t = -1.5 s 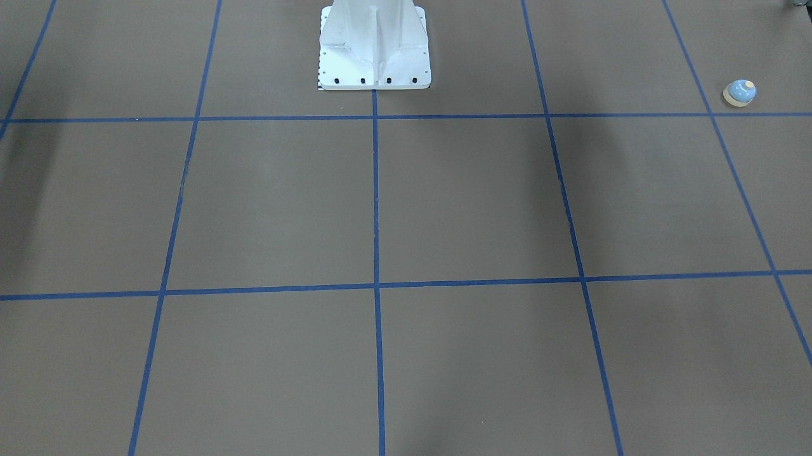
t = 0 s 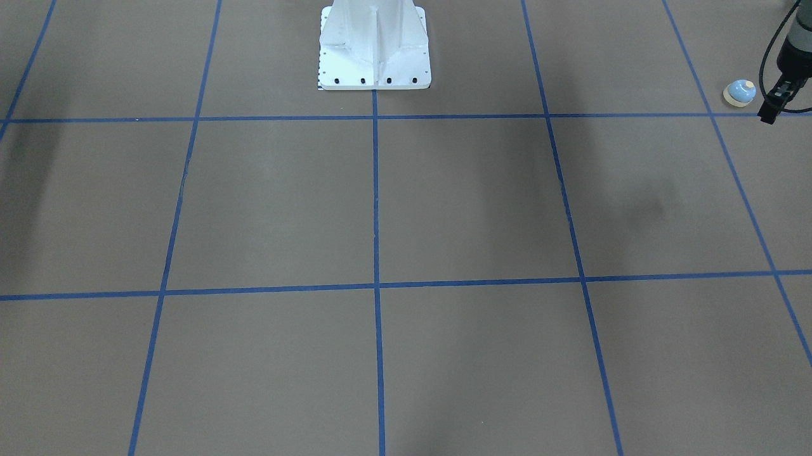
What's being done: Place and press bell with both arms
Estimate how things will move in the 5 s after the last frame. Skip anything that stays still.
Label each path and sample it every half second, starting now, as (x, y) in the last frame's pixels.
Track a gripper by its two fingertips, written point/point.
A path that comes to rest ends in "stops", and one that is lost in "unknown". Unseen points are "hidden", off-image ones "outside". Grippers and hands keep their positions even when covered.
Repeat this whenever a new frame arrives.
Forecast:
small blue bell: (740, 92) (740, 92) (740, 92) (740, 92) (740, 92) (740, 92) (740, 92) (740, 91) (742, 87) (748, 83) (756, 79)
robot's left gripper: (794, 87)/(767, 121) (752, 84)/(741, 120) (750, 66)/(754, 102) (748, 62)/(764, 94) (736, 78)/(755, 107) (736, 79)/(755, 107) (728, 74)/(745, 102) (726, 71)/(743, 99) (732, 69)/(750, 97) (737, 69)/(753, 97) (748, 72)/(760, 91)

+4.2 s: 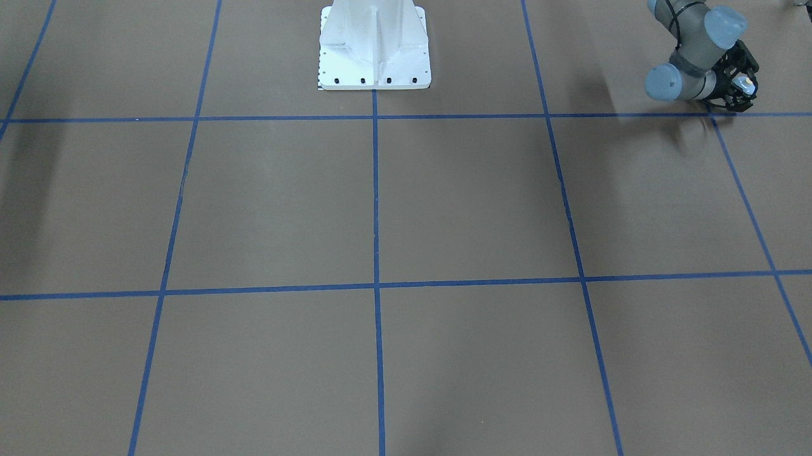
small blue bell: (742, 86) (751, 82) (759, 77) (777, 84) (805, 104) (785, 170) (754, 246) (687, 295) (539, 280) (431, 275) (376, 269)
robot's left gripper: (734, 69)/(751, 97) (740, 69)/(757, 95) (753, 69)/(765, 88) (777, 52)/(785, 74) (811, 90)/outside outside (802, 247)/(788, 274) (706, 309)/(680, 324) (541, 298)/(508, 297) (442, 298)/(410, 291) (379, 288)/(348, 278)

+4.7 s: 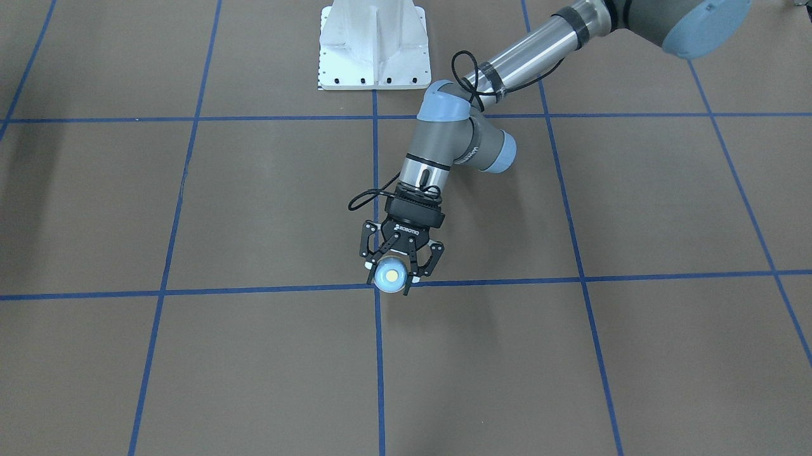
small blue bell: (391, 275) (361, 264) (341, 256) stops
robot's left gripper: (403, 294)/(371, 284) (368, 283)/(338, 273) (348, 272)/(319, 261) (349, 273)/(320, 262) (348, 271)/(319, 260) (352, 268)/(309, 251) (354, 283)/(308, 265) (415, 318)/(364, 303) (556, 324)/(503, 307) (689, 313)/(633, 295) (730, 286)/(676, 270)
robot's right gripper: outside outside outside outside outside outside outside outside (19, 228)/outside (167, 228)/(112, 237) (270, 226)/(218, 231)

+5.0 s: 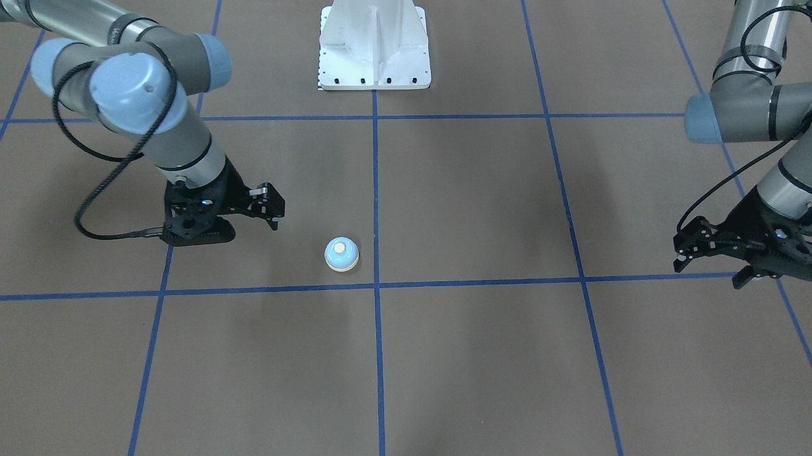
robot's left gripper: (731, 284)/(677, 269) (741, 274)/(686, 258) (741, 274)/(687, 258) (741, 274)/(687, 258) (740, 274)/(686, 258) (741, 274)/(687, 258) (745, 274)/(691, 258) (801, 273)/(742, 253) outside outside outside
robot's right gripper: (274, 226)/(223, 231) (344, 241)/(300, 240) (348, 247)/(334, 246) (339, 248)/(339, 248) (337, 252)/(337, 252) (337, 253)/(337, 253) (335, 252)/(320, 252) (232, 237)/(178, 234) (24, 238)/outside outside outside

